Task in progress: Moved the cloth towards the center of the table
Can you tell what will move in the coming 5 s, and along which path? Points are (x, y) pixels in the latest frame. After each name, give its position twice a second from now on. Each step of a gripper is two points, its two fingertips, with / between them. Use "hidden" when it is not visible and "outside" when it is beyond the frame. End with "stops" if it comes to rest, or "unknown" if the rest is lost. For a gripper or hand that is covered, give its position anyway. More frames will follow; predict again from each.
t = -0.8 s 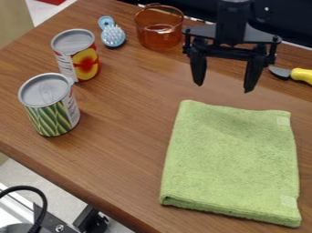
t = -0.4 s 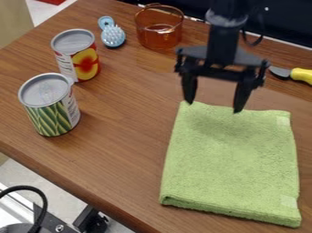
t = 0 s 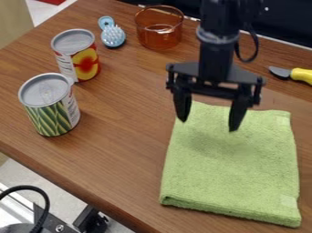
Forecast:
green folded cloth: (232, 161) (232, 161) (233, 158) (234, 150) (235, 143) (227, 120) (212, 105) (195, 97) (192, 95) stops
black robot gripper: (184, 122)/(231, 132) (201, 139)/(228, 144) (214, 149)/(226, 152) (217, 151)/(227, 154) (221, 153)/(227, 155) (211, 129)/(216, 130) (195, 113)/(200, 114) (179, 103)/(184, 105) (176, 99)/(181, 101) (178, 90)/(184, 91) (179, 76)/(188, 79)

